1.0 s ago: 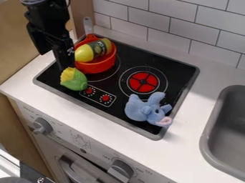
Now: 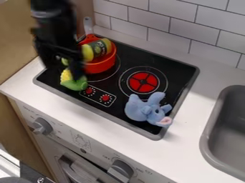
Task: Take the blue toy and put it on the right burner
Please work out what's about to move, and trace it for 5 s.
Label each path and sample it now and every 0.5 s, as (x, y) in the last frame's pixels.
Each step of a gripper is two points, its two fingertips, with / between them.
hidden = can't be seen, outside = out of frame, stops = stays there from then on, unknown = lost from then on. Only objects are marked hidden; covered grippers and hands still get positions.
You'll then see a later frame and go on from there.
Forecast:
blue plush elephant: (147, 110) (147, 110) (147, 110) (147, 109) (146, 107) (142, 105) (139, 94) (142, 70) (148, 50) (147, 47) (145, 52)
black robot gripper: (55, 74)/(78, 81) (90, 90)/(127, 104) (117, 105)/(158, 112) (117, 103)/(156, 112) (120, 101)/(151, 110) (124, 100)/(142, 106) (122, 90)/(135, 93) (126, 66)/(137, 69) (134, 47)/(144, 49) (134, 44)/(143, 46) (131, 46)/(146, 49)

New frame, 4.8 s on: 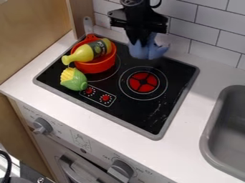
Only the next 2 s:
blue plush elephant: (148, 48) (142, 58) (138, 64) stops
black robot gripper: (134, 45)/(144, 47) (126, 47)/(148, 51) (121, 51)/(150, 56) (108, 46)/(140, 51) (84, 43)/(115, 50)

